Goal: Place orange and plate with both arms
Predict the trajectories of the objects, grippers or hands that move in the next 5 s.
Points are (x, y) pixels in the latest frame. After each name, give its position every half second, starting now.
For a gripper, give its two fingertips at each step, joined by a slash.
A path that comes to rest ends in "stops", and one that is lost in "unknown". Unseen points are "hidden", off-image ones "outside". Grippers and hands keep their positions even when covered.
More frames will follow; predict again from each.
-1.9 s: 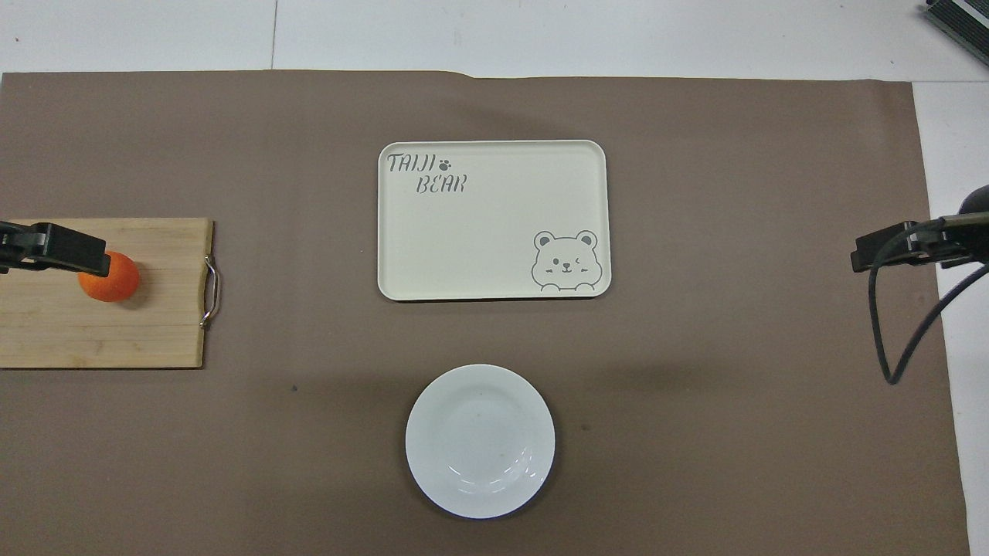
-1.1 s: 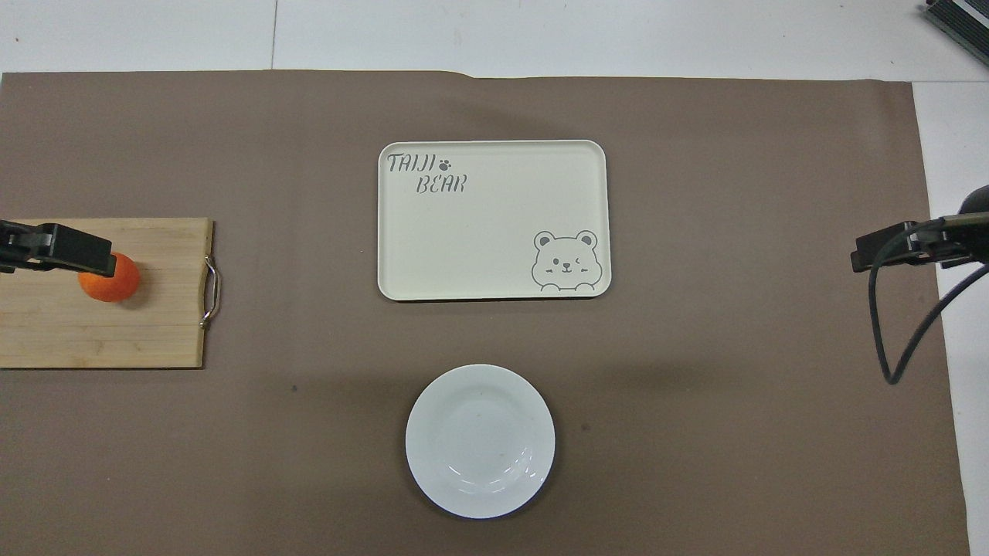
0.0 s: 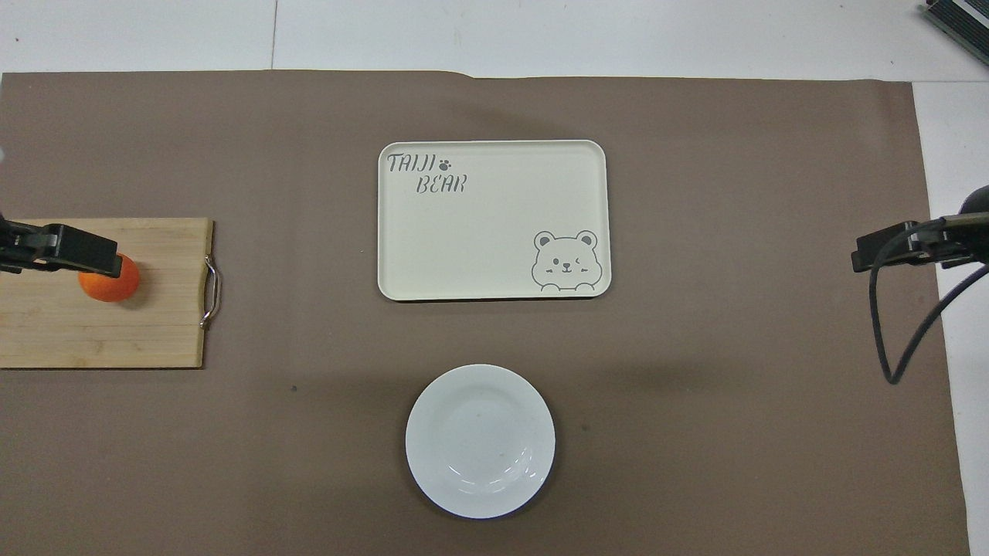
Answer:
robot's left gripper: (110, 265)/(16, 262) (111, 265)/(17, 262) (111, 265)/(17, 262) (111, 265)/(17, 262) (111, 265)/(17, 262) (96, 260)/(5, 259) (79, 254)/outside (94, 256)/(26, 262) (116, 271)/(53, 276) (125, 275)/(65, 282) (130, 274)/(71, 280)

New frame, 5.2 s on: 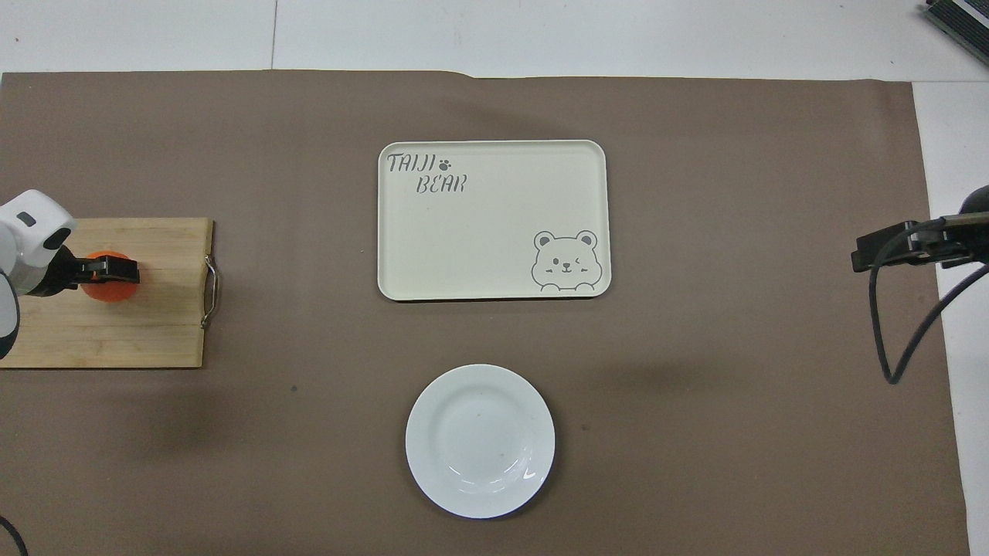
orange: (108, 275) (102, 272) (153, 274) (293, 290) (360, 325) (442, 388) (445, 413) (447, 409) (449, 406) (464, 413) (476, 422)
robot's left gripper: (130, 274)/(72, 281) (121, 272)/(71, 275) (186, 267)/(137, 262) (336, 300)/(288, 294) (448, 361)/(398, 357) (468, 396)/(418, 392) (467, 408)/(420, 406) (469, 403)/(422, 401) (470, 403)/(423, 401) (475, 403)/(417, 400) (456, 377)/(396, 376)
robot's right gripper: (943, 259)/(860, 262) (943, 259)/(860, 262) (943, 259)/(860, 262) (943, 259)/(860, 262) (943, 260)/(860, 262) (942, 262)/(859, 265) (904, 306)/(828, 309) (820, 337)/(758, 337) (725, 363)/(675, 363) (657, 385)/(615, 384) (601, 404)/(565, 401)

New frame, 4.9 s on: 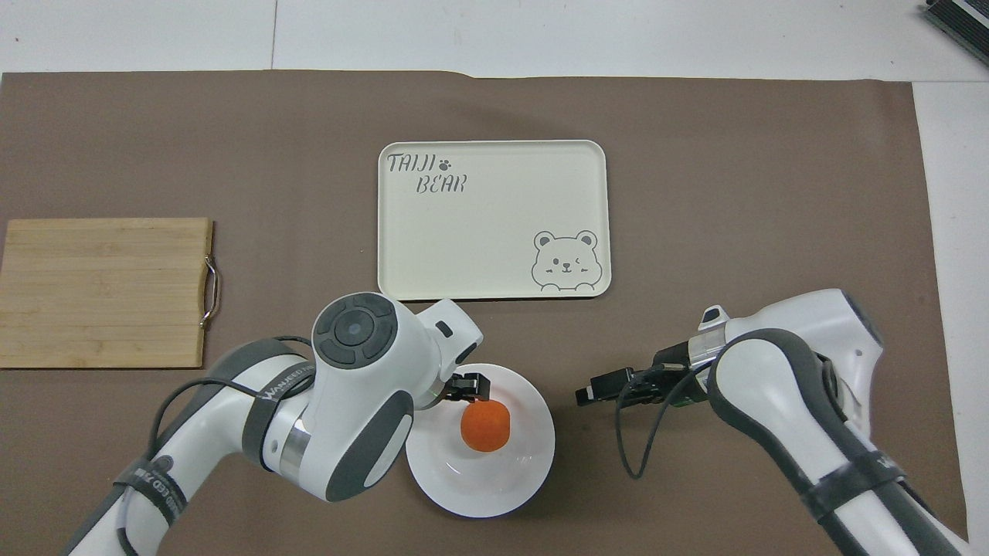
orange: (485, 425) (457, 417) (456, 414) (459, 407) (451, 401) (488, 306) (468, 253) (506, 190) (489, 185) (470, 184) (471, 185)
white plate: (481, 440) (481, 440) (477, 442) (469, 445) (478, 426) (492, 344) (490, 281) (501, 225) (493, 215) stops
robot's left gripper: (468, 390)/(409, 388) (333, 291)/(265, 291) (178, 256)/(96, 248) (130, 276)/(40, 261) (107, 283)/(16, 271) (104, 281)/(11, 276) (91, 281)/outside (93, 281)/(1, 277) (102, 281)/(10, 276) (134, 283)/(45, 275) (147, 284)/(59, 274)
robot's right gripper: (613, 402)/(577, 399) (550, 423)/(521, 422) (525, 437)/(502, 435) (511, 438)/(508, 438) (526, 406)/(523, 406) (534, 339)/(532, 339) (534, 270)/(531, 269) (540, 233)/(538, 231) (524, 225)/(518, 222) (565, 205)/(533, 195) (634, 199)/(596, 201)

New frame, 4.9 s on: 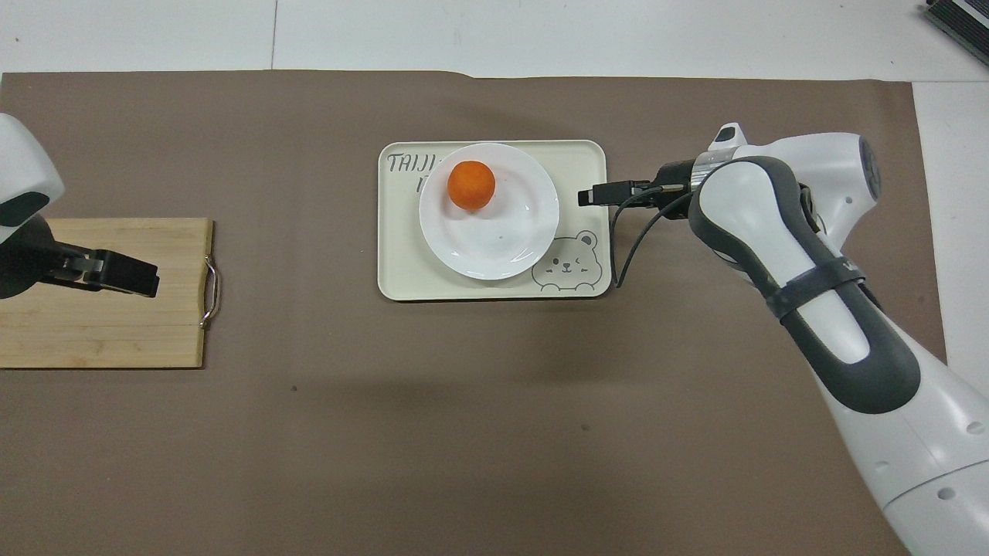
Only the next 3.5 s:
robot's left gripper: (148, 284)/(59, 274) (148, 285)/(59, 274) (145, 284)/(56, 275) (122, 283)/(32, 277) (110, 293)/(20, 289) (108, 294)/(17, 290) (106, 277)/(14, 272) (108, 272)/(16, 267)
robot's right gripper: (620, 201)/(584, 200) (737, 192)/(688, 203) (853, 215)/(788, 223) (933, 262)/(855, 268) (941, 277)/(861, 284) (970, 274)/(885, 279) stops

